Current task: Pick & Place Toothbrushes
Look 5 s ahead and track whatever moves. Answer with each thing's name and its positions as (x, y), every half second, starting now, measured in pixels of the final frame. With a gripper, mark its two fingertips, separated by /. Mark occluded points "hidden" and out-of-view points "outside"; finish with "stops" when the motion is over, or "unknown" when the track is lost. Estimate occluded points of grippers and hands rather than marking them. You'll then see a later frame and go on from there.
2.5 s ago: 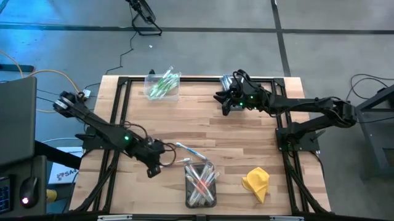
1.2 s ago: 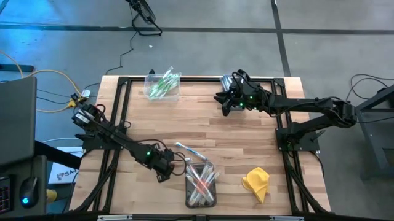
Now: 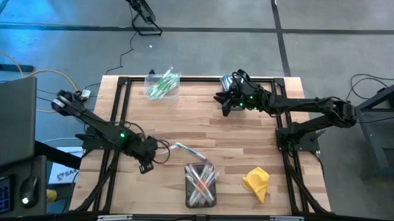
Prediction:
white and red wrapped toothbrush: (163, 152) (166, 122) (164, 112) (169, 108) (192, 105) (203, 108) (205, 109) stops
robot's left gripper: (150, 157)/(150, 157) (154, 135)/(154, 135) (160, 120)/(160, 120) (165, 115)/(165, 115) (187, 113)/(187, 113) (198, 116)/(198, 116) stops
robot's right gripper: (214, 97)/(215, 94) (213, 97)/(215, 94) (211, 96)/(213, 93) (208, 100)/(209, 97) (208, 108)/(207, 104) (208, 110)/(207, 107) (208, 111)/(207, 107) (205, 110)/(204, 106) (202, 108)/(202, 104) stops

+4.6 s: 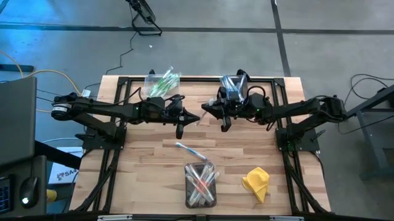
white and red wrapped toothbrush: (205, 112) (204, 112) (205, 113) (204, 112) (206, 112) (210, 120) (212, 128) (216, 140) (214, 152) (212, 164) (209, 175)
robot's left gripper: (200, 119)/(200, 119) (200, 117)/(200, 119) (199, 117)/(200, 120) (197, 117)/(197, 120) (182, 113)/(182, 117) (166, 113)/(166, 116) (163, 114)/(163, 117) (161, 117)/(162, 121) stops
robot's right gripper: (202, 106)/(202, 106) (201, 106)/(201, 106) (201, 107)/(201, 106) (201, 106)/(201, 105) (202, 105)/(202, 105) (205, 112)/(205, 112) (206, 119)/(206, 119) (214, 132)/(214, 132) (208, 145)/(209, 145) (208, 162)/(208, 162) (208, 168)/(208, 168)

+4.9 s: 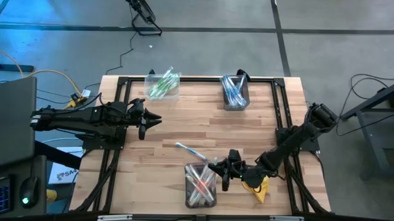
white and red wrapped toothbrush: (211, 174) (204, 178) stops
robot's right gripper: (209, 166)/(209, 166) (205, 173)/(205, 173) (205, 176)/(205, 176) (203, 180)/(204, 177) (203, 185)/(204, 180) (199, 183)/(200, 180) (203, 181)/(204, 179) (207, 174)/(208, 173) (209, 178)/(209, 177) (207, 177)/(208, 174) (213, 181)/(214, 177)

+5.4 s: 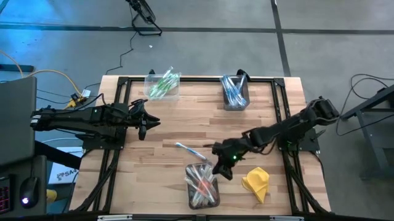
robot's left gripper: (160, 120)/(160, 123) (160, 120)/(161, 123) (160, 120)/(161, 121) (168, 116)/(168, 118) (174, 122)/(174, 124) (176, 119)/(177, 122) (174, 126)/(175, 130) (178, 133)/(178, 139) (179, 138)/(178, 145) (179, 143)/(177, 150) (179, 143)/(178, 149)
robot's right gripper: (213, 174)/(213, 173) (213, 148)/(213, 148) (235, 128)/(235, 128) (235, 125)/(235, 125) (240, 113)/(240, 113) (243, 101)/(243, 101) (239, 101)/(239, 101) (235, 105)/(235, 105) stops

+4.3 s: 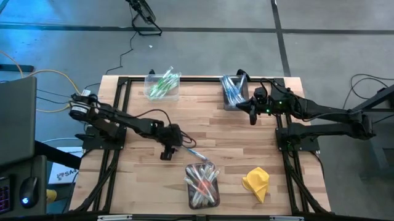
blue and white wrapped toothbrush: (193, 152) (193, 151) (193, 149) (193, 148) (191, 116) (191, 91) (192, 87) (192, 88) (193, 89) stops
robot's left gripper: (179, 143)/(178, 150) (179, 143)/(178, 150) (179, 144)/(179, 147) (178, 147)/(178, 147) (179, 122)/(179, 122) (182, 103)/(182, 103) (183, 102)/(183, 103) (183, 103)/(183, 103) (182, 104)/(182, 104) (184, 106)/(184, 106) (185, 106)/(185, 107)
robot's right gripper: (235, 105)/(235, 105) (235, 107)/(235, 107) (235, 107)/(235, 107) (235, 108)/(235, 108) (234, 112)/(234, 112) (234, 110)/(234, 110) (227, 105)/(227, 105) (216, 104)/(215, 102) (203, 101)/(203, 95) (193, 97)/(194, 91) (193, 95)/(194, 89)

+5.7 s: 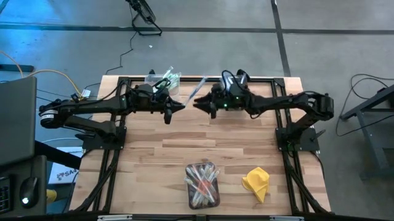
blue and white wrapped toothbrush: (195, 91) (195, 92) (195, 93) (194, 96) (197, 95) (219, 86) (235, 82) (231, 88) (228, 91) (222, 96) (222, 96)
robot's right gripper: (193, 105)/(194, 101) (195, 90)/(196, 85) (196, 86)/(196, 85) (195, 88)/(195, 88) (197, 88)/(197, 87) (218, 77)/(219, 77) (232, 74)/(233, 74) (230, 81)/(230, 81) (229, 85)/(233, 84) (230, 82)/(236, 81) (219, 87)/(221, 86)

